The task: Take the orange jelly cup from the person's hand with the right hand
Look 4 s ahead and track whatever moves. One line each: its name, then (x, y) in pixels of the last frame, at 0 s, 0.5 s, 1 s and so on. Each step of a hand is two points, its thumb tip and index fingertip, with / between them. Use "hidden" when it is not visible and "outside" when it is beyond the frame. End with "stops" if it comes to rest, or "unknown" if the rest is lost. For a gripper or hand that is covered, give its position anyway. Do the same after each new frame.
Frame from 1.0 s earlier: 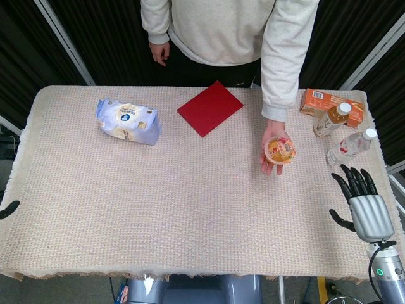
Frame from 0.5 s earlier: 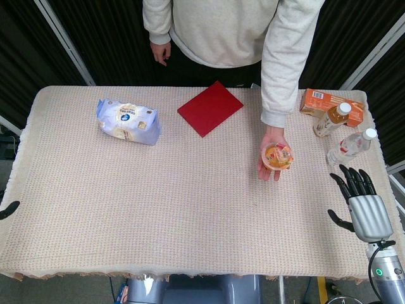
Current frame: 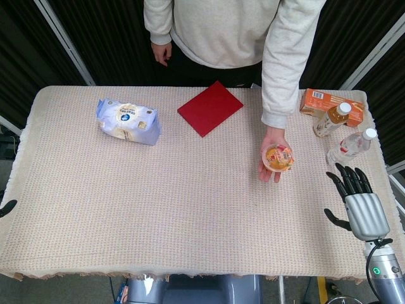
orange jelly cup: (277, 158) (277, 160) (276, 161) (275, 162) (274, 162) (272, 164) (272, 184) (278, 207) (283, 210)
right robot hand: (325, 210)/(327, 173) (302, 203)/(297, 164) (282, 187)/(274, 150) (271, 180)/(264, 145) (272, 178)/(266, 147) (269, 179)/(263, 149) (271, 199)/(263, 168) (277, 222)/(269, 194) (282, 224)/(275, 198)
human hand on the right: (292, 159)/(277, 182) (292, 160)/(276, 184) (291, 161)/(276, 186) (291, 162)/(276, 186) (290, 163)/(274, 186) (288, 165)/(269, 185) (287, 167)/(265, 183) stops

